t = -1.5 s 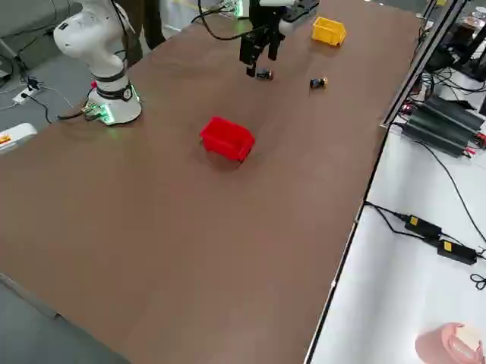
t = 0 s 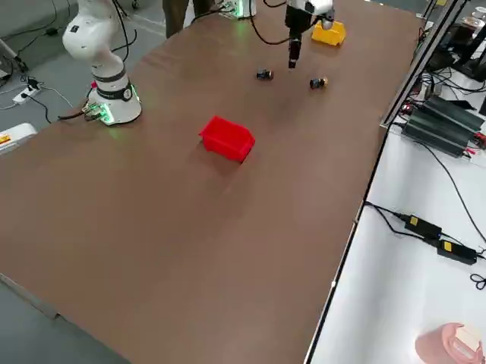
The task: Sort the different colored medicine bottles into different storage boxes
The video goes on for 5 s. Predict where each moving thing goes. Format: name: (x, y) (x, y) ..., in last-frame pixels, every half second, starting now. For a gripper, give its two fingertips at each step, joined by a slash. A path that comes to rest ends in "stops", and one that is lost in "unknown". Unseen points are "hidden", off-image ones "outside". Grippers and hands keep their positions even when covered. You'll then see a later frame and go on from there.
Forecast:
small dark bottle with red cap: (265, 75) (265, 75) (265, 75) (265, 75) (265, 75) (265, 76) (264, 76) (263, 89) (261, 105) (255, 120) (237, 129)
small dark bottle with orange-yellow cap: (318, 83) (318, 83) (318, 83) (318, 83) (318, 83) (318, 83) (318, 83) (328, 67) (341, 47) (352, 27) (354, 9)
robot's left gripper: outside (348, 13)/(341, 5) (337, 41)/(330, 32) (329, 58)/(322, 48) (320, 70)/(315, 61) (323, 79)/(317, 70) (317, 83)/(312, 75) (315, 83)/(313, 80) (329, 68)/(326, 65) (350, 29)/(347, 26) (355, 6)/(353, 2)
robot's right gripper: (291, 67)/(291, 51) (287, 70)/(286, 58) (275, 65)/(273, 54) (266, 76)/(264, 66) (266, 79)/(264, 69) (265, 80)/(264, 70) (265, 82)/(265, 77) (271, 84)/(271, 80) (276, 96)/(275, 90) (253, 129)/(252, 123) (237, 135)/(236, 129)

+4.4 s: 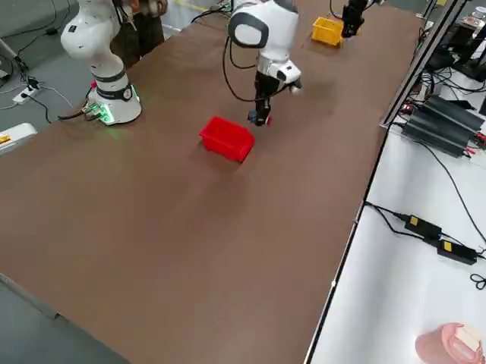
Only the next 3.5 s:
small dark bottle with red cap: (260, 118) (238, 127) (233, 138) (230, 140) stops
small dark bottle with orange-yellow cap: (351, 32) (358, 8) (339, 14) hidden hidden hidden hidden hidden
robot's left gripper: (348, 35)/(344, 32) (355, 10)/(353, 6) (338, 12)/(337, 9) (325, 23)/(325, 20) (327, 21)/(327, 17) (338, 7)/outside outside outside
robot's right gripper: (259, 124)/(257, 118) (238, 134)/(238, 128) (231, 138)/(231, 131) (231, 139)/(232, 124) (250, 133)/(257, 118) (260, 111)/(274, 95) (253, 77)/(276, 65) (251, 80)/(274, 68)

